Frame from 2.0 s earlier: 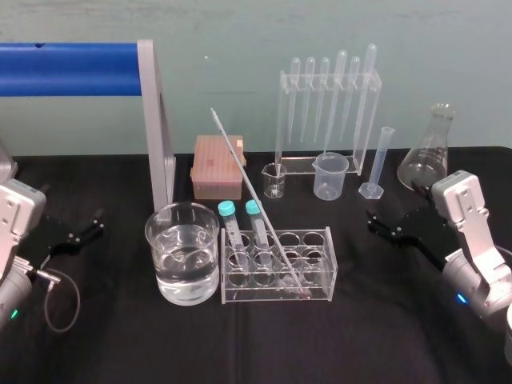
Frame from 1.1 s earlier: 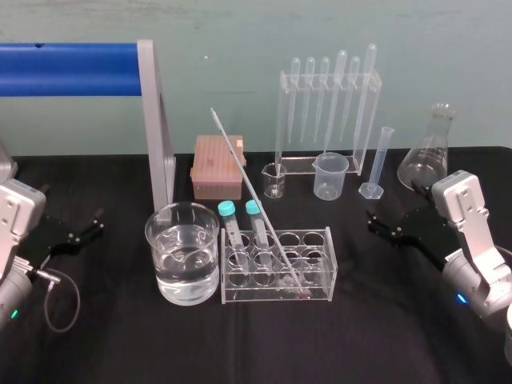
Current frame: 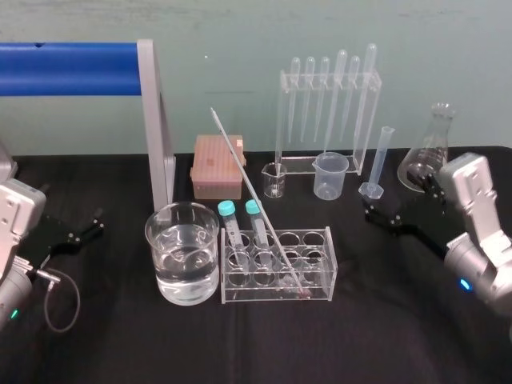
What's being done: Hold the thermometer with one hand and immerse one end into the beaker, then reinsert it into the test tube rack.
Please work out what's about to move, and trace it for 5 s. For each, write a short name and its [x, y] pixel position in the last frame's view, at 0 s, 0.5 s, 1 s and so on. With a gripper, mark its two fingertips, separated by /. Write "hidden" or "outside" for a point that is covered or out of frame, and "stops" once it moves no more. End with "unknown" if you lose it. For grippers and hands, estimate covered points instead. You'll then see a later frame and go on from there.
glass thermometer: [258, 203] [258, 203] [258, 203] [258, 203] [258, 203] [259, 203] [260, 201] [262, 196] [270, 174] [273, 106] [241, 75]
robot's right gripper: [365, 195]/[406, 172] [319, 156]/[353, 135] [245, 169]/[274, 141] [214, 174]/[244, 145] [214, 173]/[243, 145] [220, 166]/[236, 150] [229, 160]/[233, 156] [231, 154]/[233, 152] [251, 138]/[254, 136] [261, 72]/[264, 69] outside

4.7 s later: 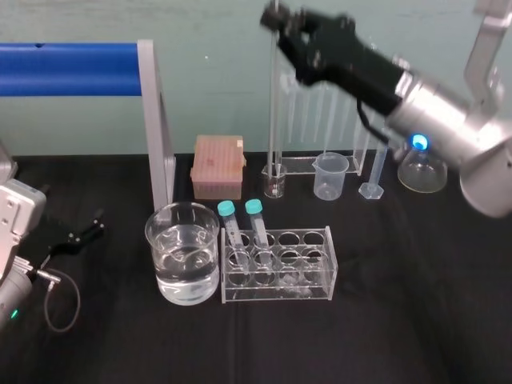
glass thermometer: [274, 66] [220, 81] [166, 97] [167, 127] [168, 156] [169, 180] [170, 182] [169, 182] stops
robot's right gripper: [264, 9]/[267, 6] outside [147, 39]/[149, 37] [143, 99]/[145, 97] [144, 129]/[146, 127] [147, 138]/[148, 135] [147, 138]/[149, 136] stops

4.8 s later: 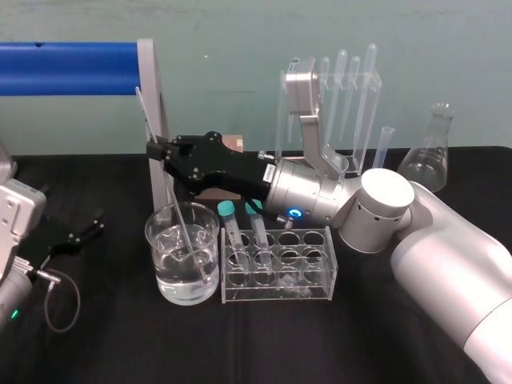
glass thermometer: [170, 186] [169, 187] [167, 188] [166, 189] [165, 189] [166, 190] [166, 189] [166, 189] [191, 138] [222, 75] [281, 89]
robot's right gripper: [147, 144]/[149, 141] [147, 141]/[149, 138] [144, 144]/[146, 141] [143, 147]/[144, 144] [141, 148]/[143, 145] [142, 148]/[144, 145] [145, 148]/[146, 145] [144, 147]/[146, 144] [143, 145]/[145, 143] [168, 33]/[170, 30] [272, 41]/[274, 38]

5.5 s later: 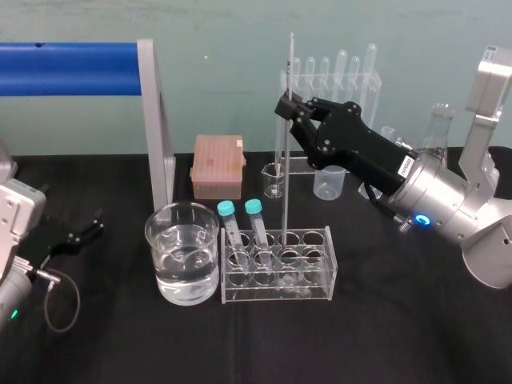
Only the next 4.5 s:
glass thermometer: [288, 142] [291, 150] [294, 162] [287, 182] [280, 194] [280, 193] [272, 202] stops
robot's right gripper: [279, 99]/[282, 96] [283, 105]/[285, 103] [286, 118]/[288, 116] [275, 141]/[278, 138] [264, 153]/[267, 150] [265, 152]/[267, 149] [255, 157]/[270, 139] [256, 156]/[285, 126] [353, 151]/[396, 137] [363, 169]/[407, 157]

